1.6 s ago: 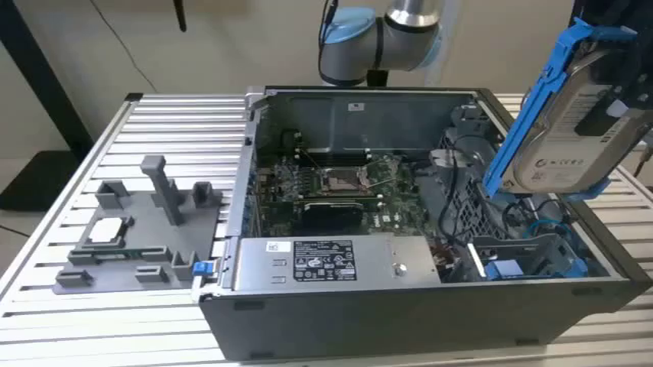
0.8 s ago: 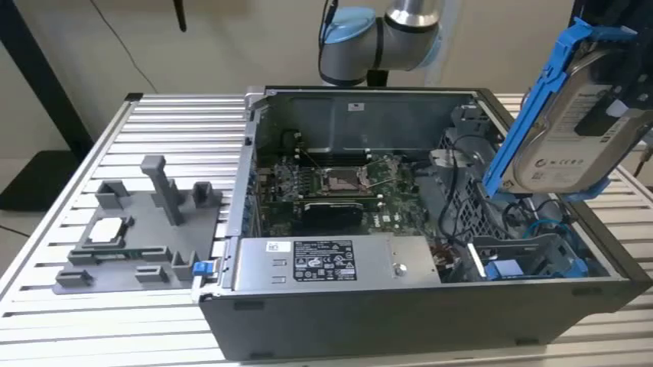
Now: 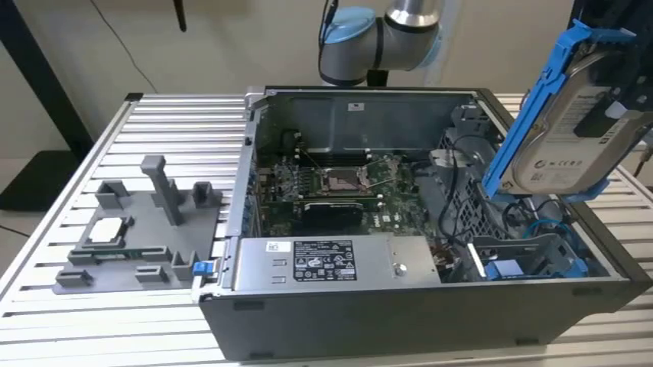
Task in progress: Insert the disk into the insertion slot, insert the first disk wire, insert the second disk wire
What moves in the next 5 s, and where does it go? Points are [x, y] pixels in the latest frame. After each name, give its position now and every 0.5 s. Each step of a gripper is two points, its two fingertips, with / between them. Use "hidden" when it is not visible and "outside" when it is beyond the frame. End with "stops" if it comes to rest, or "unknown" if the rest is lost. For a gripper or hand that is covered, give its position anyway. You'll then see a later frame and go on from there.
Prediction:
hard disk in blue caddy: [576, 116] [576, 117] [575, 119] [573, 123] [571, 127] [569, 131] [568, 140] [566, 148] [564, 156] [562, 162] [560, 171]
gripper: [577, 127]/[577, 127] [576, 128]/[576, 128] [576, 128]/[576, 128] [574, 131]/[574, 131] [571, 135]/[571, 135] [569, 140]/[569, 140] [567, 147]/[567, 147] [567, 156]/[567, 156] [567, 163]/[567, 163] [567, 169]/[567, 169] [567, 176]/[567, 176]

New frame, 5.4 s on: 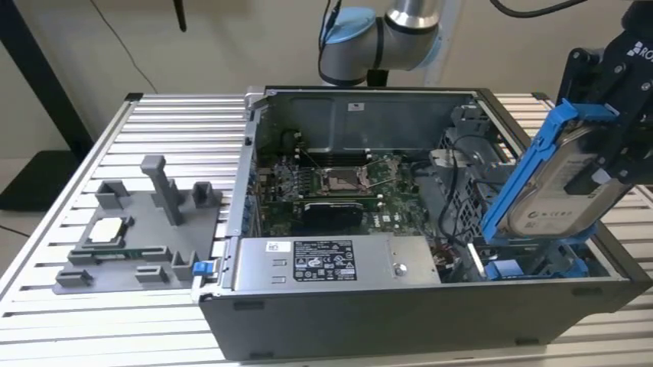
hard disk in blue caddy: [559, 176] [558, 182] [557, 187] [556, 193] [553, 196] [549, 199] [545, 202] [542, 205] [534, 220] [525, 238] [516, 255]
gripper: [567, 182]/[567, 182] [569, 190]/[569, 190] [568, 196]/[568, 196] [566, 199]/[566, 199] [561, 200]/[561, 200] [556, 200]/[556, 200] [556, 202]/[556, 202] [555, 204]/[555, 204] [552, 207]/[552, 207] [547, 212]/[547, 212] [542, 217]/[542, 217]

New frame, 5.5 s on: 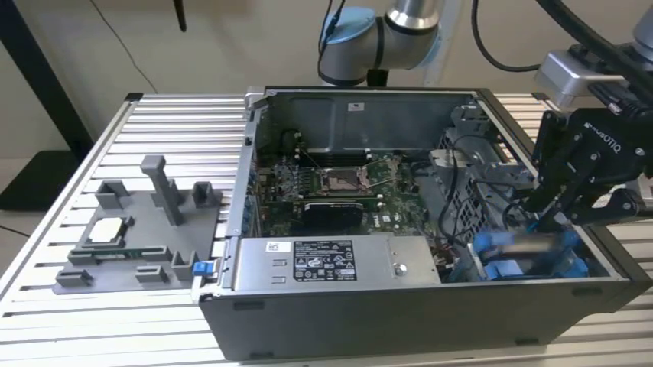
gripper: [538, 218]/[538, 218] [527, 180]/[569, 244] [530, 174]/[573, 238] [526, 168]/[567, 230] [519, 162]/[558, 221] [518, 159]/[556, 218] [517, 159]/[555, 217] [515, 157]/[551, 215] [513, 157]/[549, 214] stops

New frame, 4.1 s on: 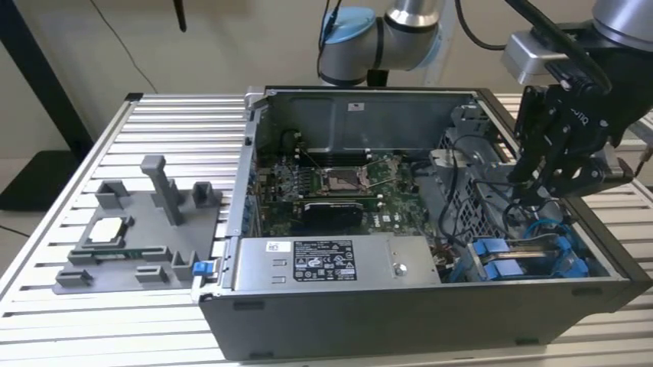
gripper: [513, 157]/[548, 215] [510, 156]/[545, 214] [511, 154]/[546, 213] [512, 154]/[547, 213] [522, 189]/[522, 189] [521, 189]/[521, 189] [522, 190]/[522, 190] [527, 197]/[527, 197] [531, 208]/[531, 208] [532, 214]/[532, 214] [537, 216]/[537, 216]

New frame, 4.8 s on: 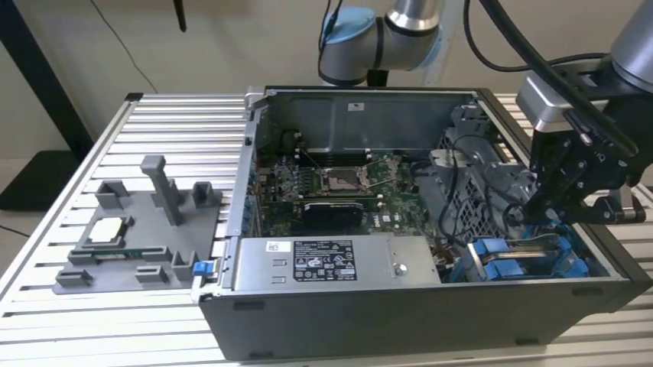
gripper: [536, 215]/[536, 215] [540, 217]/[540, 217] [543, 219]/[543, 219] [543, 222]/[543, 222] [544, 225]/[544, 225] [545, 227]/[545, 227] [544, 228]/[544, 228] [542, 231]/[542, 231] stops

